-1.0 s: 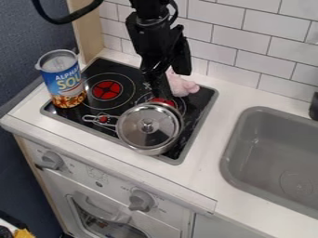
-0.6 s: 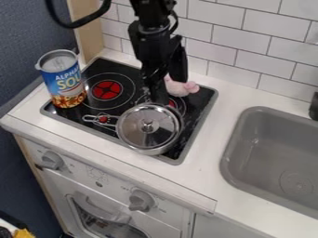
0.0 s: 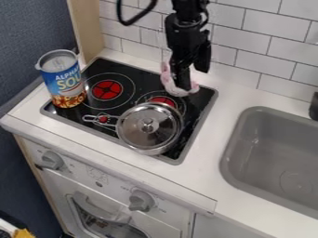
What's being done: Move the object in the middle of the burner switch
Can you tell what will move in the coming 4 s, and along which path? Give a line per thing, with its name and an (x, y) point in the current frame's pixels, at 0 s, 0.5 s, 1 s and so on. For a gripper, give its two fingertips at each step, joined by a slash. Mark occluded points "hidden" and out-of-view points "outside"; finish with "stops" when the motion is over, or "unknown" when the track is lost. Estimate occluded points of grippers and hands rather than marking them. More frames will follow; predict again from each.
pink plush toy: (177, 82) (177, 82) (175, 82) (168, 82) (148, 64) (116, 66) (110, 82) (110, 93) (110, 104)
black robot gripper: (184, 90)/(203, 71) (180, 91)/(198, 75) (163, 93)/(181, 78) (157, 95)/(170, 79) (141, 77)/(151, 62) (107, 81)/(118, 63) (103, 95)/(114, 78) (102, 105)/(115, 86) (101, 116)/(115, 95)

